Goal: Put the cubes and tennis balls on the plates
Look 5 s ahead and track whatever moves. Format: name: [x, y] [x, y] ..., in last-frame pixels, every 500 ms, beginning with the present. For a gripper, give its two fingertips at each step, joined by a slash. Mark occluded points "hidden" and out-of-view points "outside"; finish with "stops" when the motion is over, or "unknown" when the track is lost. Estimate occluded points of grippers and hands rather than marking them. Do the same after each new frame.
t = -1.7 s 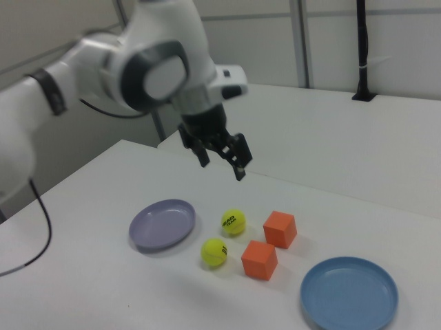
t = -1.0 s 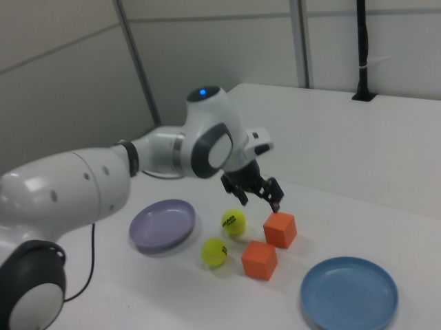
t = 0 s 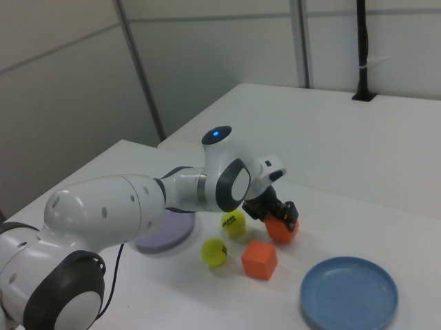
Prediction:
orange cube: [282, 226] [317, 228] [331, 241] [331, 264] [331, 284] stops
orange cube: [260, 260] [260, 260] [260, 260] [260, 260] [261, 258] [271, 246] [280, 235] [311, 249] [357, 283] [366, 296] [365, 302]
gripper: [293, 229]/[274, 227] [318, 215]/[298, 213] [356, 262]/[334, 256] [338, 261]/[306, 252] [269, 223]/[240, 219] [272, 258]/[243, 257] [277, 261]/[257, 260] [343, 244]/[321, 237] [380, 300]/[356, 289] [381, 300]/[347, 284] [327, 227]/[296, 215]

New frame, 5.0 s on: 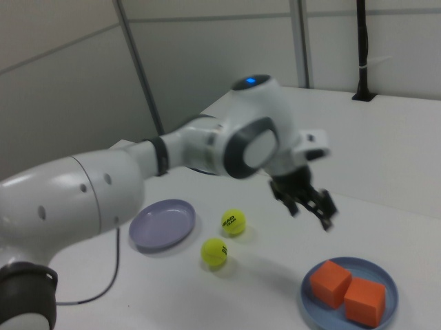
yellow tennis ball: [234, 222] [234, 222] [233, 222] [232, 221] [211, 222] [173, 225] [163, 221] [154, 218] [146, 215] stops
yellow tennis ball: [214, 252] [214, 252] [214, 252] [214, 252] [214, 252] [214, 252] [214, 252] [214, 252] [211, 248] [193, 229] [179, 215]
gripper: [327, 227]/[296, 215] [253, 211]/[226, 207] [242, 211]/[216, 211] [248, 221]/[226, 223] [226, 201]/[209, 203] [183, 209]/[163, 209] [188, 200]/[166, 201] [225, 238]/[201, 239] [226, 258]/[202, 258] [225, 245]/[207, 245] [185, 221]/[167, 223]

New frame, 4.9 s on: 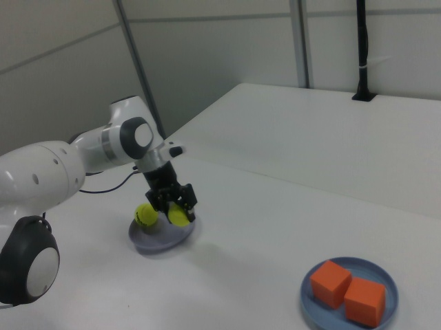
gripper: [192, 221]/[174, 222] [182, 220]/[159, 221] [197, 178]/[173, 175] [246, 198]/[220, 191] [234, 197]/[208, 182] [238, 200]/[211, 183] [214, 173]/[188, 153] [165, 162]/[138, 141] [153, 169]/[125, 151] [147, 175]/[115, 159] [144, 176]/[119, 163]

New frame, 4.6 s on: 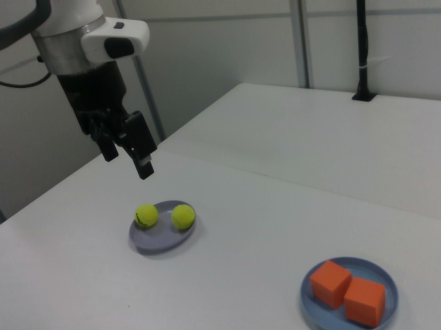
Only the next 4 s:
gripper: [147, 175]/[115, 159] [142, 176]/[120, 165] [137, 174]/[122, 167] [130, 171]/[130, 171] [131, 172]/[129, 171] [134, 173]/[128, 171] [135, 173]/[126, 170] [139, 175]/[123, 168] [148, 173]/[113, 160]

